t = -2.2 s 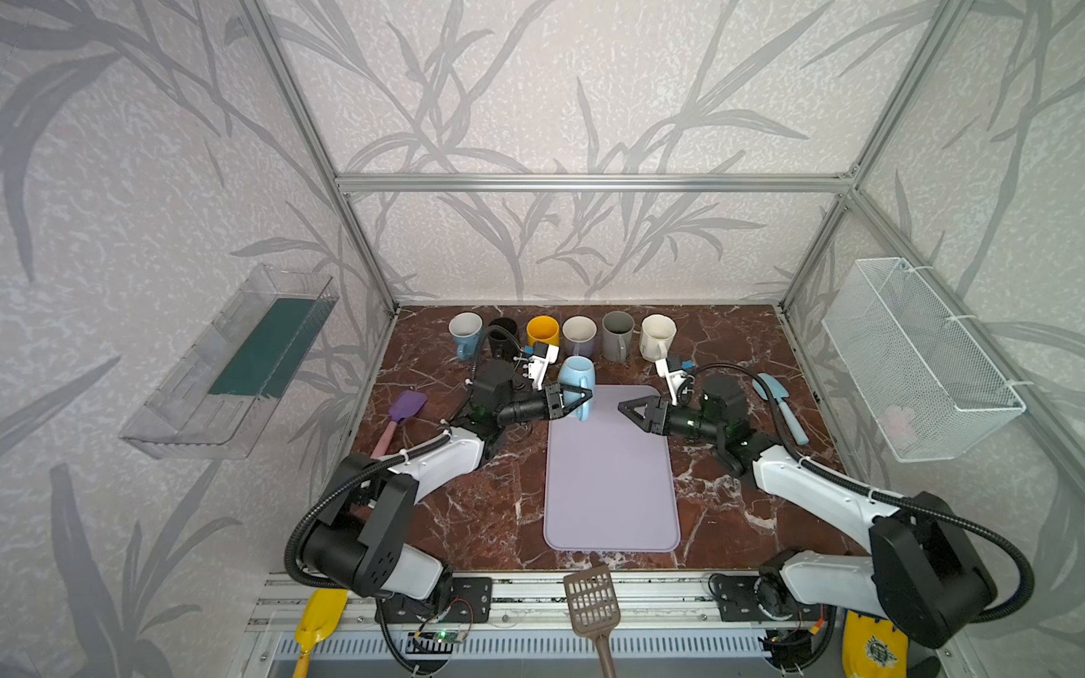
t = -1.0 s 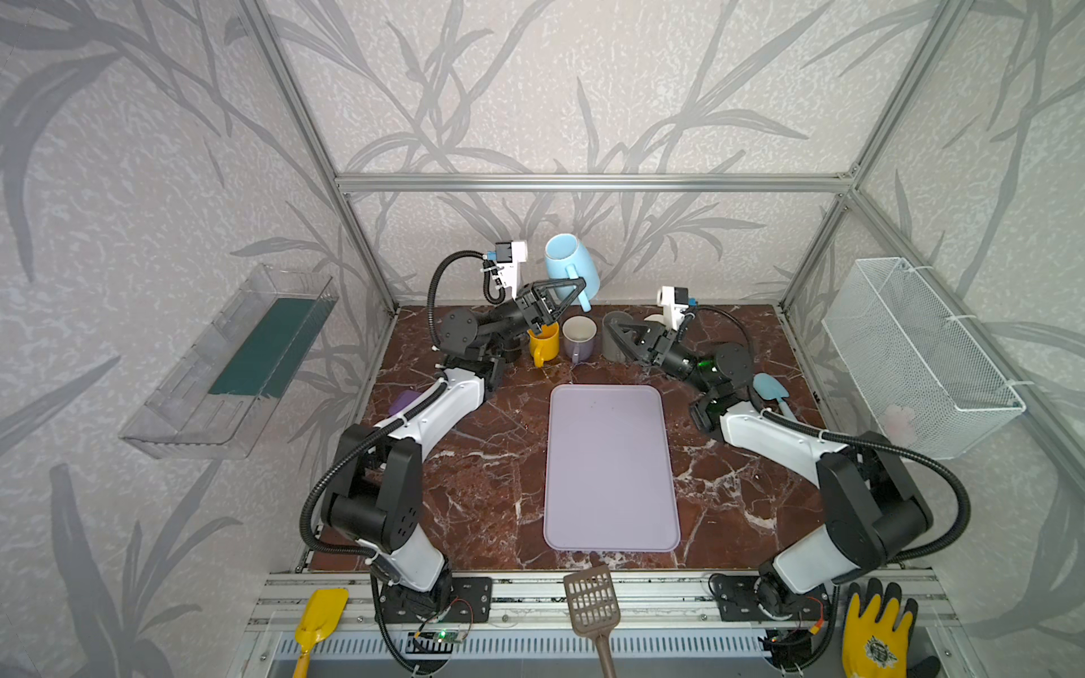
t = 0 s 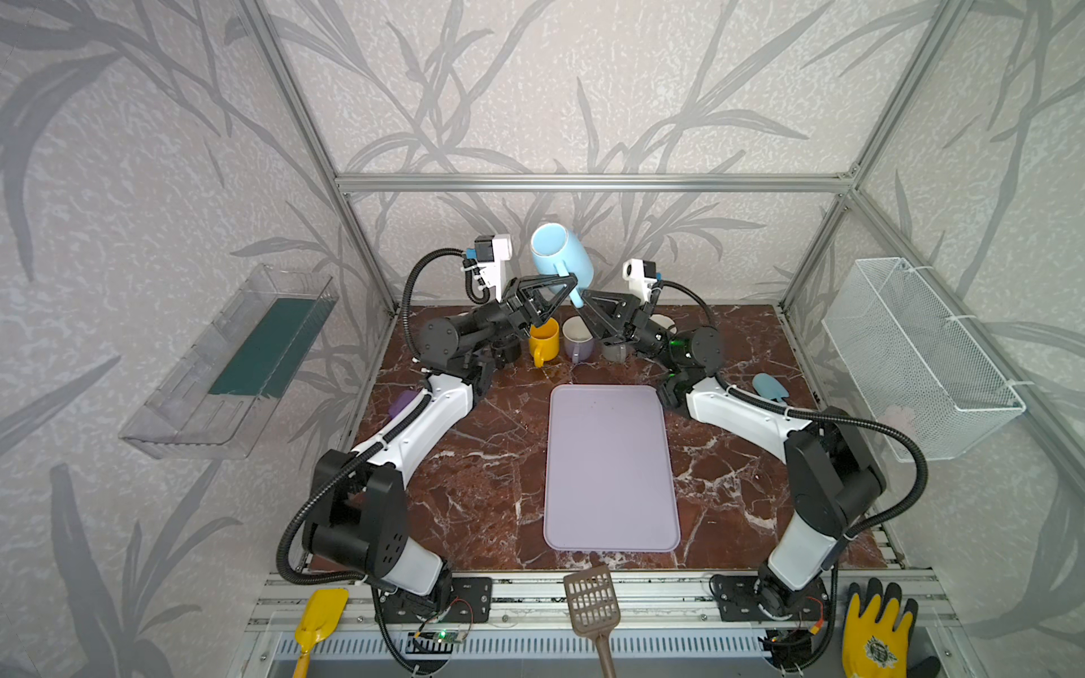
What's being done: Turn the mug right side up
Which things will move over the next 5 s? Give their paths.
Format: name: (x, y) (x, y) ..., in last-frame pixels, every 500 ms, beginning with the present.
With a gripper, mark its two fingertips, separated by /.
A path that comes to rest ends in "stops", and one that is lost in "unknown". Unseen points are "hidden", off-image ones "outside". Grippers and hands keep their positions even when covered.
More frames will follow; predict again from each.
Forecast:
light blue mug: (561, 259) (555, 259) (549, 258) (559, 259) (563, 261) (564, 269) (570, 283) (577, 299) (581, 307) stops
robot's left gripper: (575, 278)/(575, 279) (572, 284)/(572, 285) (568, 285)/(568, 286) (576, 290)/(576, 291) (576, 290)/(575, 291) (574, 287)/(573, 296) (574, 304)/(574, 308) (572, 321)/(575, 324) stops
robot's right gripper: (583, 293)/(573, 298) (572, 292)/(564, 299) (564, 289)/(555, 297) (558, 295)/(549, 304) (561, 295)/(554, 301) (559, 298)/(554, 302) (565, 315)/(562, 318) (574, 330)/(573, 332) (577, 341)/(579, 342) (579, 343)/(581, 343) (583, 335)/(585, 335)

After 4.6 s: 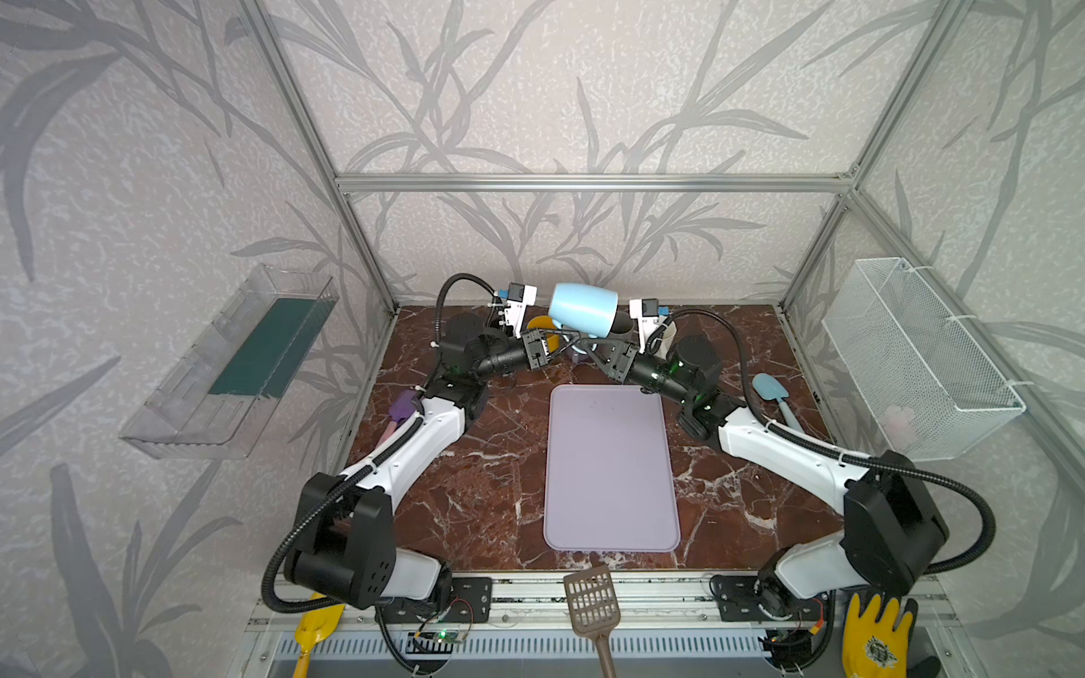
robot's left gripper: (578, 335)/(579, 335) (579, 325)/(580, 325) (578, 323)/(579, 323) (567, 325)/(571, 325) (566, 326)/(567, 326) (564, 323)/(565, 324) (562, 324)/(563, 325) (561, 325)/(561, 325) (556, 333)/(561, 335) (546, 341)/(554, 344) (535, 355)/(548, 357)

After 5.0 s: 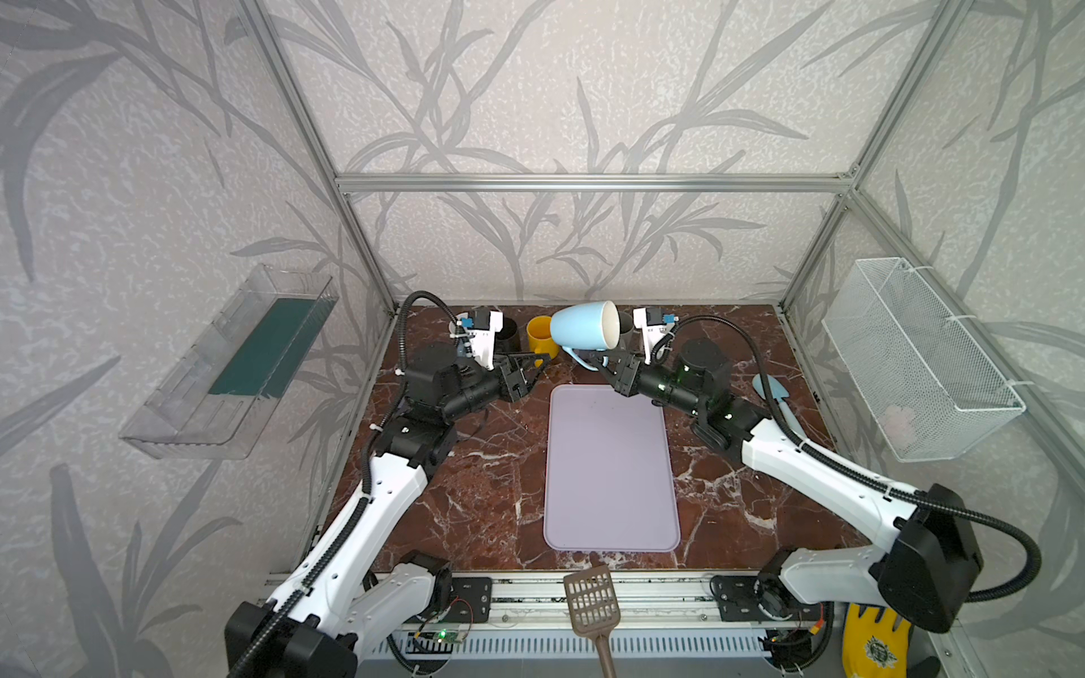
light blue mug: (585, 329) (636, 336) (682, 337) (705, 338) (709, 341) (702, 339) stops
robot's left gripper: (535, 355)/(548, 357) (531, 374)/(545, 374) (529, 377)/(544, 377) (529, 377)/(544, 377) (529, 377)/(545, 377) (528, 383)/(545, 383) (529, 384)/(545, 384) (528, 388)/(544, 388) (523, 386)/(545, 386) (512, 371)/(539, 371) (486, 336)/(532, 340)
robot's right gripper: (591, 354)/(594, 354) (638, 362)/(642, 361) (693, 365)/(698, 365) (710, 363)/(715, 363) (711, 357)/(716, 357) (703, 352)/(708, 352) (700, 354)/(704, 354) (698, 356)/(703, 356) (696, 353)/(707, 353) (710, 347)/(727, 348) (721, 353)/(765, 355)

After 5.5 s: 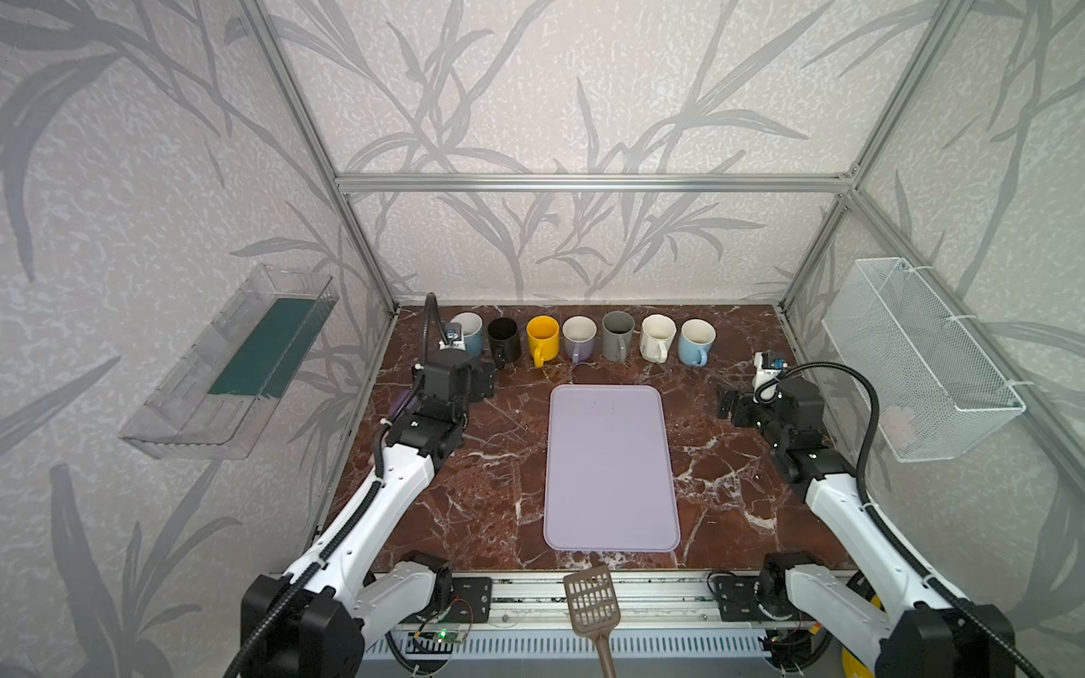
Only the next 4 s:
robot's left gripper: (432, 362)/(480, 362) (417, 389)/(461, 384) (420, 397)/(460, 389) stops
robot's right gripper: (718, 385)/(762, 387) (715, 390)/(758, 389) (711, 400)/(753, 399) (697, 399)/(736, 395) stops

